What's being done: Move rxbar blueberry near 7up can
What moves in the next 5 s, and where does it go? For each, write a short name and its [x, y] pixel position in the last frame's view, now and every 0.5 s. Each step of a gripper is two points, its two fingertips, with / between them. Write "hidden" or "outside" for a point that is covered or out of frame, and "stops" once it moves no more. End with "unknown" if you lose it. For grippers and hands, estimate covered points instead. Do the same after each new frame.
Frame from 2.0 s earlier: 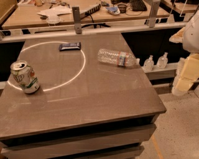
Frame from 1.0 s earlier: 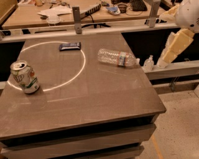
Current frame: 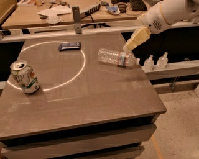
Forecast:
robot gripper: [125, 50]/[138, 19] [117, 50]/[129, 19] [111, 49]/[123, 20] [92, 49]/[108, 23] [79, 50]/[96, 25] [72, 51]/[89, 29] [69, 49]/[83, 31] [69, 51]/[83, 32] [69, 53]/[82, 35] [69, 54]/[80, 37] [69, 52]/[77, 40]

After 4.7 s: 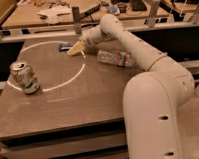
blue RXBAR snack bar: [70, 47] [69, 47] [67, 48] [68, 48] [66, 47] [66, 49] [59, 57] [49, 67] [46, 79] [45, 82] [44, 85]
7up can: [25, 77] [25, 77] [25, 77] [25, 77] [25, 77] [25, 77] [25, 77] [23, 78] [16, 81] [14, 82] [13, 82]
robot gripper: [69, 54]/[79, 38] [69, 52]/[76, 40] [70, 50]/[73, 43] [70, 50]/[74, 43] [71, 49]/[71, 39] [71, 52]/[70, 42] [63, 59]/[62, 49] [55, 69]/[53, 58] [51, 81]/[49, 70] [50, 83]/[49, 72] [50, 91]/[48, 66]

